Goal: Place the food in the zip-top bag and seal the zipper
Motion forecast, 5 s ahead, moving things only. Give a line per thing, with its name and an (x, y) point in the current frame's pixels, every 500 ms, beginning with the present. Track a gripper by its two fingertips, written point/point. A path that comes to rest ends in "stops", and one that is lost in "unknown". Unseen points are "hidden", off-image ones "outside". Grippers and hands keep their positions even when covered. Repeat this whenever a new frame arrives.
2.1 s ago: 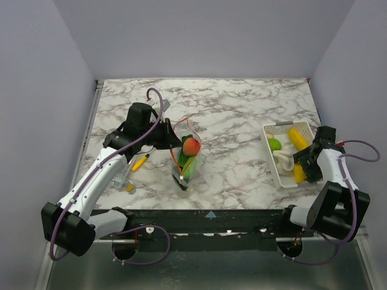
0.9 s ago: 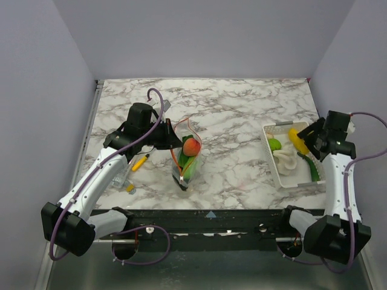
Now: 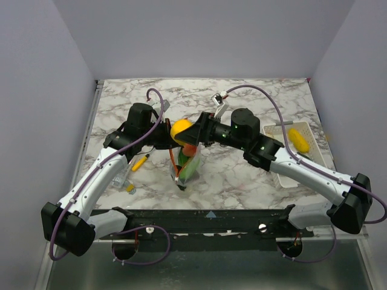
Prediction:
clear zip-top bag with red zipper: (186, 155) (185, 155) (185, 156) (181, 159) (177, 162) (174, 167) (173, 167) (181, 163) (183, 166) (186, 168) (187, 170)
yellow bell pepper: (182, 131) (180, 137) (186, 156) (182, 162) (178, 167) (175, 172) (174, 170) (178, 163) (179, 165) (180, 168) (180, 170)
orange-red peach: (190, 148) (189, 148) (189, 149) (185, 151) (181, 153) (180, 158) (178, 156) (182, 150) (179, 154) (175, 158) (173, 161)
robot's left gripper: (182, 143)/(182, 143) (182, 143)/(182, 143) (182, 143)/(182, 143) (179, 145)/(179, 145) (173, 155)/(173, 155) (168, 153)/(168, 153) (166, 152)/(166, 152) (161, 150)/(171, 146) (177, 139)/(185, 158) (191, 144)/(194, 163) (189, 157)/(191, 165)
robot's right gripper: (177, 135)/(186, 134) (175, 142)/(185, 140) (178, 147)/(192, 144) (171, 151)/(188, 144) (183, 193)/(198, 180) (175, 192)/(188, 178) (176, 177)/(178, 176) (190, 162)/(190, 161) (187, 154)/(187, 153) (192, 165)/(192, 165) (193, 168)/(194, 166)

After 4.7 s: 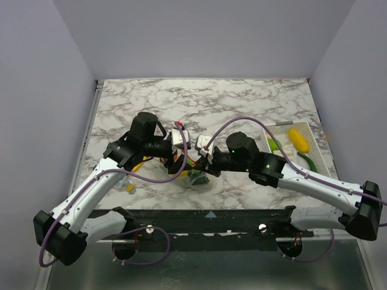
robot's left gripper: (191, 149)/(193, 167) (189, 160)/(190, 160) (190, 161)/(190, 161) (194, 150)/(197, 164) (204, 161)/(204, 169) (204, 163)/(204, 165) (204, 163)/(204, 163) (201, 161)/(201, 161) stops
robot's right gripper: (193, 166)/(194, 165) (193, 172)/(197, 161) (198, 173)/(203, 162) (200, 166)/(200, 166) (200, 167)/(200, 167) (200, 168)/(200, 168) (196, 168)/(196, 168) (202, 163)/(202, 163) (200, 165)/(201, 163) (195, 173)/(197, 165) (194, 166)/(194, 166)

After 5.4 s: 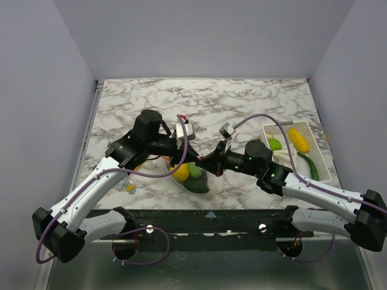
clear zip-top bag with red zipper: (187, 175) (190, 175) (191, 175) (191, 174) (191, 177) (193, 183) (190, 181) stops
yellow bell pepper: (180, 172) (182, 173) (182, 174) (182, 175) (182, 177) (183, 181) stops
orange-red peach: (172, 163) (174, 164) (174, 165) (174, 166) (174, 168) (175, 172) (173, 173) stops
robot's left gripper: (199, 158)/(199, 158) (195, 156)/(197, 163) (194, 163)/(194, 163) (191, 164)/(191, 164) (192, 160)/(193, 166) (195, 162)/(196, 169) (194, 167)/(194, 167) stops
robot's right gripper: (196, 161)/(196, 161) (197, 161)/(197, 161) (198, 165)/(198, 165) (195, 160)/(200, 154) (195, 162)/(195, 162) (197, 169)/(197, 169) (196, 167)/(200, 160) (196, 163)/(199, 161) (196, 164)/(197, 163) (194, 162)/(194, 162) (189, 164)/(192, 161)

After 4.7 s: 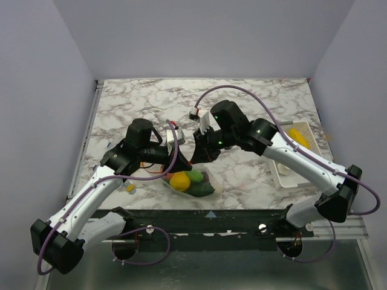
clear zip-top bag with red zipper: (189, 180) (188, 181) (188, 181) (188, 182) (189, 180) (187, 180) (181, 178) (181, 180) (180, 183) (181, 177) (181, 175)
orange-red peach: (172, 173) (172, 173) (172, 173) (171, 173) (171, 172) (169, 172) (165, 176) (165, 179) (163, 180) (165, 180) (169, 180)
robot's left gripper: (193, 168)/(193, 168) (193, 168)/(193, 168) (193, 168)/(193, 168) (194, 161)/(196, 173) (199, 163)/(199, 165) (199, 164)/(199, 164) (194, 164)/(194, 165) (192, 165)/(193, 166) (192, 170)/(192, 171) (190, 162)/(190, 163) (185, 161)/(185, 162)
robot's right gripper: (192, 162)/(192, 161) (192, 170)/(197, 164) (198, 167)/(198, 166) (198, 167)/(198, 167) (198, 167)/(198, 167) (198, 165)/(198, 165) (202, 160)/(202, 160) (197, 168)/(200, 163) (193, 171)/(193, 171) (199, 152)/(199, 152) (207, 146)/(207, 146)

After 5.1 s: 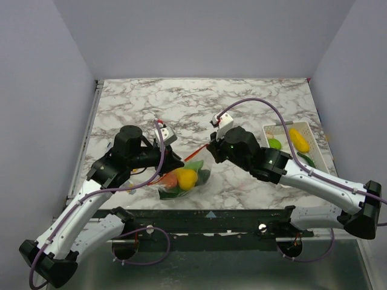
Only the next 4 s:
clear zip-top bag with red zipper: (181, 175) (192, 170) (198, 166) (198, 165) (197, 161) (194, 156) (192, 151) stops
yellow bell pepper: (186, 178) (195, 173) (200, 168) (200, 167) (198, 161) (194, 151) (190, 143) stops
orange-red peach: (169, 180) (178, 175) (184, 171) (183, 170) (182, 166) (179, 158) (177, 152) stops
robot's left gripper: (184, 163)/(184, 163) (180, 166)/(181, 167) (175, 171)/(176, 171) (174, 170)/(175, 171) (155, 151)/(169, 161) (142, 148)/(159, 157) (136, 151)/(152, 161) (112, 145)/(134, 155) (68, 142)/(96, 154)
robot's right gripper: (209, 145)/(209, 145) (219, 140)/(219, 140) (224, 137)/(224, 137) (225, 137)/(225, 137) (218, 137)/(218, 137) (207, 122)/(207, 122) (197, 120)/(207, 117) (218, 100)/(238, 95) (287, 99)/(312, 99)

